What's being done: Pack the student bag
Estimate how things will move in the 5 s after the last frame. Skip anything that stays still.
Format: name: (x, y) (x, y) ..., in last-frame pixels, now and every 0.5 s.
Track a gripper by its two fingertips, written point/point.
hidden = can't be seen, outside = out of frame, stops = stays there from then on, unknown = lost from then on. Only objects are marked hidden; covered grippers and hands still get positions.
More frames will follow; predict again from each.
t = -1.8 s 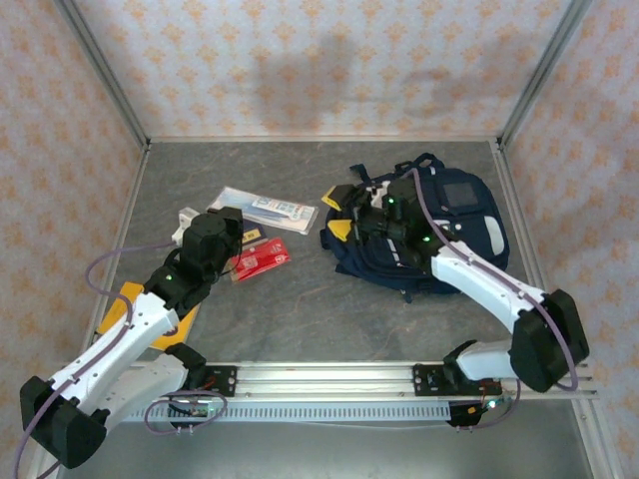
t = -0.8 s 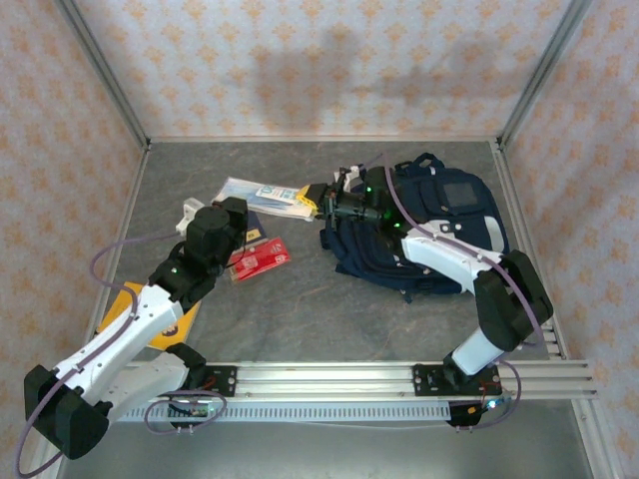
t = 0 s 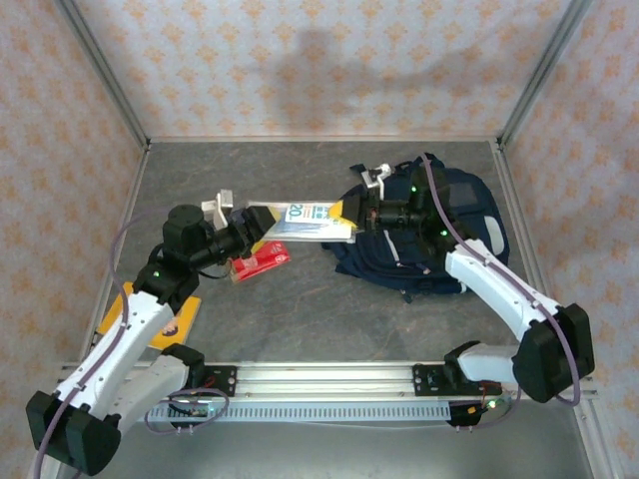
clear plastic pen packet: (302, 222) (312, 245) (316, 255) (317, 259) (318, 262) (311, 259) (273, 247) (262, 247) (263, 249) (270, 249) (286, 247)
navy backpack: (417, 229) (417, 229) (417, 229) (417, 229) (417, 229) (417, 229) (417, 229) (417, 229) (417, 229) (401, 237) (388, 246)
robot's left gripper: (268, 231)/(279, 215) (277, 244)/(278, 232) (281, 251)/(281, 244) (293, 254)/(293, 253) (287, 257)/(289, 251) (287, 254)/(287, 253) (247, 239)/(247, 238) (240, 244)/(241, 243) (241, 246)/(242, 245) (247, 244)/(247, 243) (262, 237)/(262, 237)
robot's right gripper: (330, 213)/(330, 214) (342, 238)/(342, 238) (348, 250)/(349, 250) (350, 252)/(350, 253) (351, 256)/(351, 256) (354, 254)/(362, 260) (385, 225)/(410, 228) (365, 223)/(389, 219) (371, 228)/(371, 228) (377, 227)/(378, 227) (370, 233)/(371, 233)

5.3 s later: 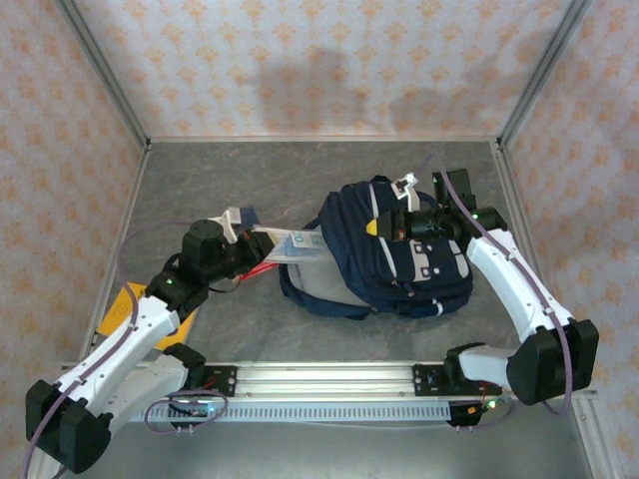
clear plastic pen packet: (297, 245) (324, 246) hidden hidden hidden hidden hidden hidden hidden hidden hidden
red packet: (259, 259) (259, 259) hidden hidden (259, 259) (259, 259) (259, 259) (264, 269) (271, 282) stops
navy backpack: (380, 250) (380, 250) (385, 247) (395, 252) (400, 252) (409, 251) (419, 248) stops
robot's left gripper: (275, 240)/(275, 240) (307, 241)/(308, 241) (360, 233)/(360, 233) (378, 240)/(389, 234) (329, 244)/(345, 235) (266, 234)/(283, 225) (255, 253)/(271, 245) (262, 260)/(276, 254) (269, 280)/(284, 273) (234, 271)/(252, 262) (235, 270)/(255, 259)
robot's right gripper: (370, 229)/(370, 229) (368, 224)/(368, 224) (368, 221)/(368, 221) (380, 225)/(380, 225) (386, 231)/(386, 231) (391, 231)/(391, 231) (380, 224)/(396, 219) (370, 228)/(379, 225) (332, 242)/(336, 241) (309, 274)/(309, 274) (305, 284)/(305, 284)

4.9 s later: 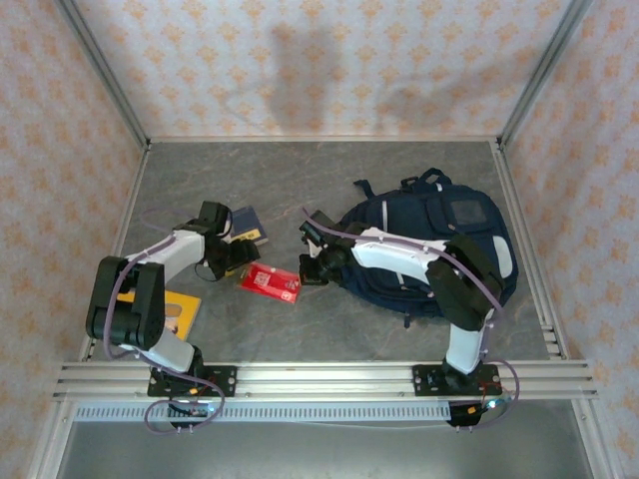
red packet: (271, 282) (276, 283) (284, 285) (288, 288) (292, 288) (294, 286) (290, 283) (276, 269) (271, 263) (267, 258) (271, 255)
robot's left gripper: (234, 269)/(255, 259) (240, 271)/(259, 261) (253, 281)/(272, 272) (255, 286)/(272, 276) (260, 290)/(274, 281) (266, 283)/(277, 274) (273, 287)/(278, 282) (257, 265)/(258, 264) (250, 254)/(251, 253) stops
robot's right gripper: (304, 282)/(304, 282) (313, 287)/(313, 287) (321, 287)/(321, 287) (324, 284)/(324, 284) (325, 283)/(326, 283) (325, 283)/(326, 283) (326, 283)/(326, 283) (331, 260)/(345, 258) (364, 225)/(386, 223) (369, 233)/(390, 230) (368, 239)/(383, 236)

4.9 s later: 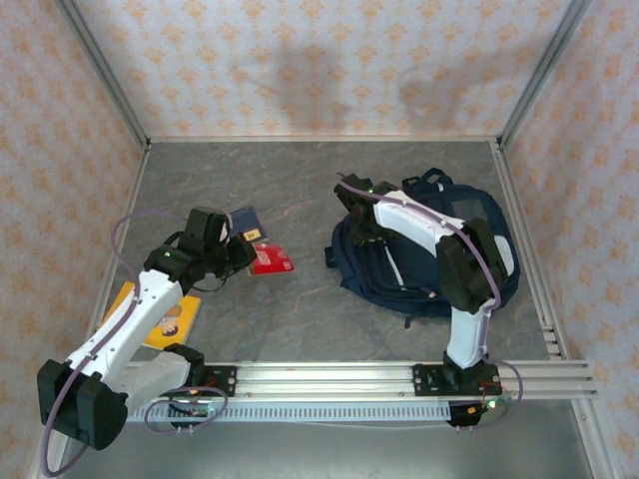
red packet: (269, 258) (283, 242) (321, 242) (342, 234) (348, 231) (349, 231) (352, 232) (354, 233) (370, 243) hidden hidden
navy backpack: (424, 247) (422, 249) (407, 255) (408, 256) stops
robot's left gripper: (253, 255)/(254, 254) (266, 238)/(267, 238) (309, 237)/(310, 237) (334, 228)/(335, 227) (341, 227)/(341, 227) (342, 226)/(343, 226) (345, 228)/(346, 227) (344, 228)/(345, 228) (357, 238)/(358, 238) (403, 247)/(404, 247) (390, 249)/(406, 240)
robot's right gripper: (364, 238)/(386, 234) (378, 232)/(378, 232) (383, 236)/(383, 236) (378, 232)/(392, 229) (377, 225)/(394, 221) (361, 229)/(377, 227) (368, 232)/(368, 232) (383, 222)/(383, 222) (394, 221)/(394, 221) (384, 215)/(384, 215) (386, 208)/(386, 208)

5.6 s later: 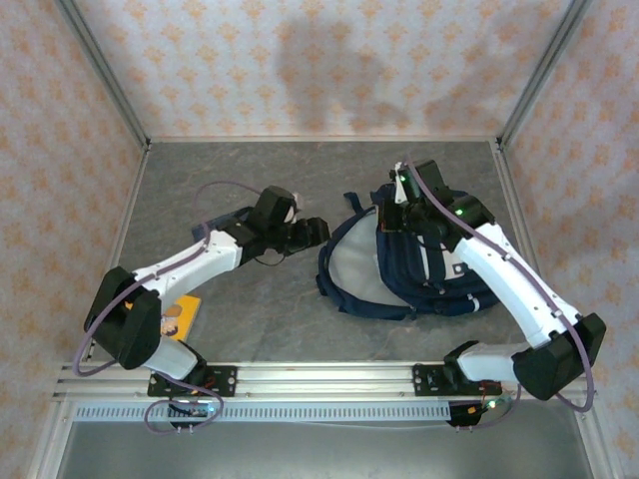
dark blue book with yellow label: (230, 237) (230, 237) (230, 237) (252, 242) (256, 244) (259, 251) (267, 263) (277, 275) (285, 285) stops
navy backpack: (411, 252) (420, 252) (428, 251) stops
robot's left gripper: (309, 242)/(328, 234) (238, 227)/(252, 219) (237, 245)/(251, 237) (261, 249)/(275, 240) (241, 221)/(257, 210) (245, 243)/(262, 234) (271, 281)/(289, 269) (256, 270)/(274, 261) (259, 272)/(278, 264) (262, 287)/(280, 278) (262, 291)/(280, 283)
robot's right gripper: (383, 213)/(384, 213) (378, 220)/(379, 220) (364, 238)/(380, 235) (362, 231)/(380, 228) (358, 239)/(374, 236) (356, 245)/(370, 243) (342, 255)/(352, 253) (325, 285)/(326, 285) (323, 292)/(323, 292) (317, 272)/(317, 272) (317, 265)/(328, 264)

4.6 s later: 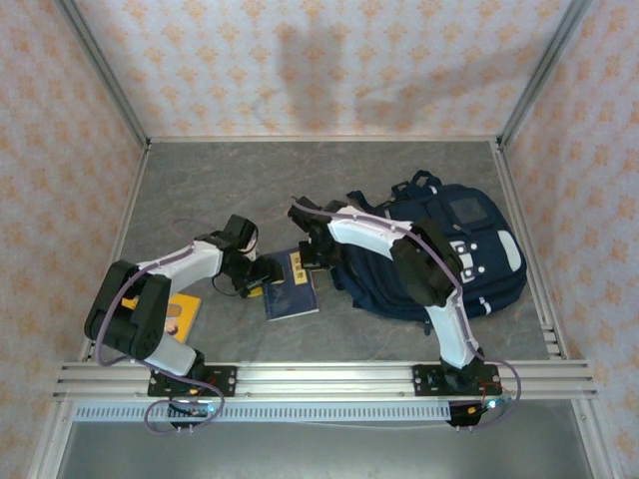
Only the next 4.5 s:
dark blue book with yellow label: (288, 283) (289, 284) (289, 284) (291, 282) (292, 279) (291, 267) (290, 248) (298, 229) (304, 227) (310, 227)
robot's left gripper: (263, 290)/(281, 281) (262, 291)/(279, 282) (262, 286)/(278, 278) (265, 282)/(279, 273) (273, 276)/(281, 270) (283, 278)/(285, 276) (281, 245)/(282, 244) (291, 222)/(292, 222) (298, 223)/(299, 223) (299, 221)/(300, 221)
robot's right gripper: (315, 268)/(316, 268) (317, 265)/(328, 264) (307, 273)/(317, 272) (307, 276)/(314, 276) (308, 276)/(314, 276) (308, 276)/(314, 276) (326, 242)/(342, 243) (330, 217)/(348, 222) (327, 215)/(336, 220) (337, 220)/(349, 224)

